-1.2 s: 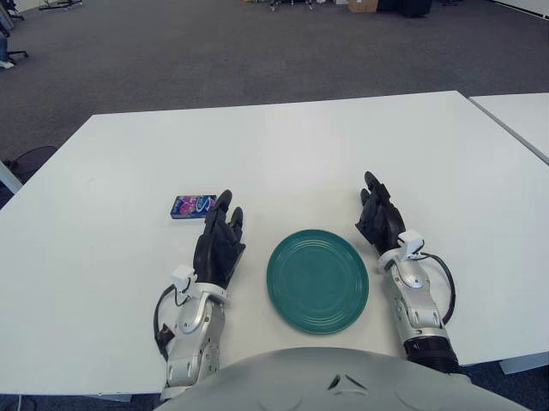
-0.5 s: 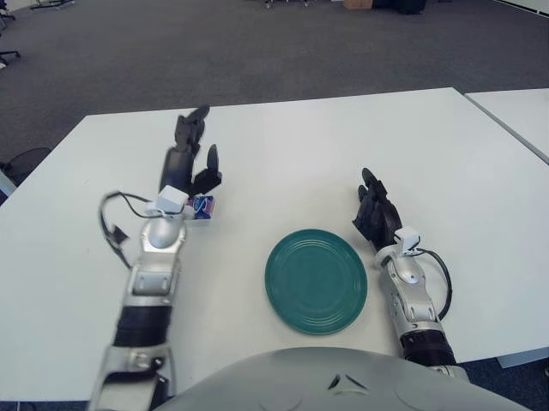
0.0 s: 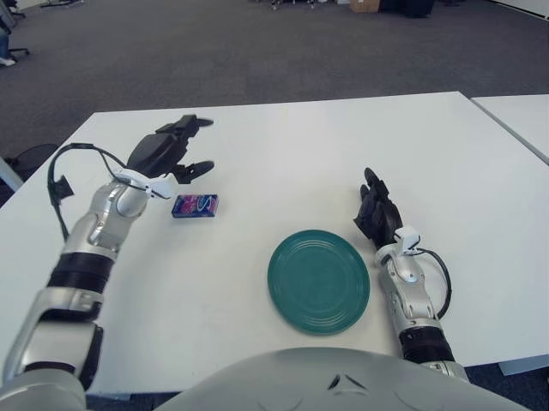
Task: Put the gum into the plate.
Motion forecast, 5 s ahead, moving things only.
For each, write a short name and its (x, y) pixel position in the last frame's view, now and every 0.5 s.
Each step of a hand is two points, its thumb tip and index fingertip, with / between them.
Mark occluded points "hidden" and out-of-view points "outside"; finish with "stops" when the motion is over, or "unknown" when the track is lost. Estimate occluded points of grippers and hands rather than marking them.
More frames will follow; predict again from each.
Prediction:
blue and pink gum pack: (194, 206) (194, 206) (194, 206) (195, 204) (196, 201) (207, 191) (221, 179) (234, 167) (298, 210) (309, 237) (308, 258)
left robot hand: (213, 164)/(212, 122) (187, 201)/(203, 167) (190, 223)/(201, 187) (197, 218)/(204, 186) (204, 213)/(208, 186) (215, 205)/(220, 176) (227, 195)/(235, 164) (239, 185)/(250, 152) (291, 231)/(322, 199) (298, 253)/(334, 229) (295, 270)/(332, 255)

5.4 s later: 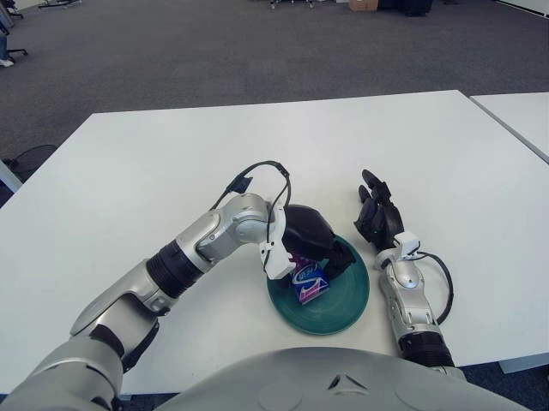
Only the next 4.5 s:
blue and pink gum pack: (306, 276) (321, 278) (325, 283) stops
left robot hand: (292, 283)/(329, 275) (302, 289)/(343, 273) (307, 295)/(359, 271) (284, 253)/(310, 226) (261, 210)/(262, 181) (241, 191)/(227, 162) (225, 205)/(211, 183) (232, 213)/(217, 187) (227, 227)/(218, 192) (222, 225)/(216, 188)
right robot hand: (362, 186)/(365, 170) (359, 183)/(363, 167) (361, 177)/(369, 163) (358, 178)/(364, 163) (355, 179)/(360, 164) (354, 179)/(358, 163) (359, 176)/(362, 160) (364, 173)/(366, 158) (365, 167)/(368, 153) (362, 167)/(365, 153)

